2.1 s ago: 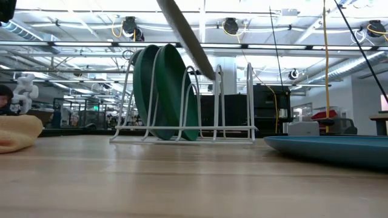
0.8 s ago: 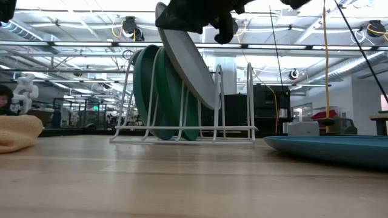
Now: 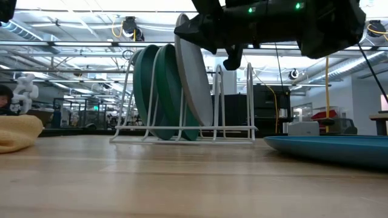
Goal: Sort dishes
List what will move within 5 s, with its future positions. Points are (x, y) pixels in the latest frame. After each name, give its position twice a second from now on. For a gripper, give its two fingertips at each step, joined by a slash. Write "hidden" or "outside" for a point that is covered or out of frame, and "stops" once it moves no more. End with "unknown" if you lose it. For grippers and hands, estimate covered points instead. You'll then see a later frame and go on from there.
grey plate: (194, 71) (198, 76) (202, 84) (204, 88) (205, 91) stops
blue plate: (352, 150) (352, 150) (352, 150) (352, 150) (352, 150) (352, 150) (352, 150) (352, 150) (343, 148) (317, 119) (283, 72)
robot's right gripper: (176, 31)/(176, 31) (175, 36)/(175, 37) (178, 26)/(187, 36) (190, 1)/(203, 15) outside outside (317, 84)/(325, 88) (302, 149)/(314, 142) (339, 168)/(339, 166) (285, 31)/(285, 31) outside

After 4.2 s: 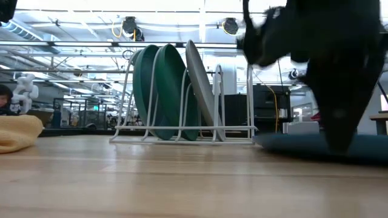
blue plate: (337, 147) (303, 100) (269, 53) (238, 15) (218, 12) (219, 16) (216, 29) (213, 40) (210, 50) (216, 59) (219, 76)
white wire dish rack: (184, 103) (184, 103) (184, 103) (184, 103) (184, 103) (184, 103) (185, 103) (183, 103) (179, 103) (178, 103) (175, 103)
robot's right gripper: (340, 152)/(340, 151) outside outside outside outside outside (195, 1)/(195, 1) (186, 29)/(186, 29) (180, 26)/(180, 26) (204, 21)/(204, 21) (203, 41)/(203, 41)

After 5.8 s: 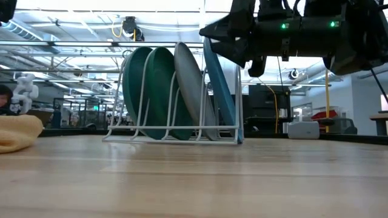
robot's left gripper: outside outside outside (101, 46)/(90, 30) (98, 39)/(97, 39) (77, 12)/(77, 12) (73, 17)/(73, 17) (77, 19)/(77, 19) (78, 21)/(78, 21) (78, 40)/(78, 40) (65, 45)/(65, 45)
robot's right gripper: (200, 33)/(208, 46) outside outside (307, 82)/(294, 90) (274, 64)/(274, 64) outside (294, 29)/(294, 29) (297, 32)/(297, 32) (318, 38)/(318, 38) (324, 40)/(324, 40) (327, 37)/(327, 37)

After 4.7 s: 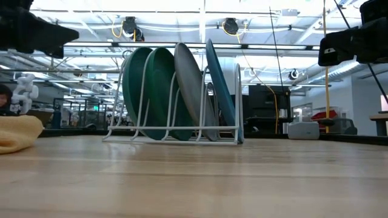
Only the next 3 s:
robot's left gripper: (71, 44)/(71, 44) (69, 48)/(69, 48) (91, 68)/(91, 68) stops
robot's right gripper: (327, 37)/(327, 37) (325, 38)/(325, 38) (322, 42)/(322, 42) stops

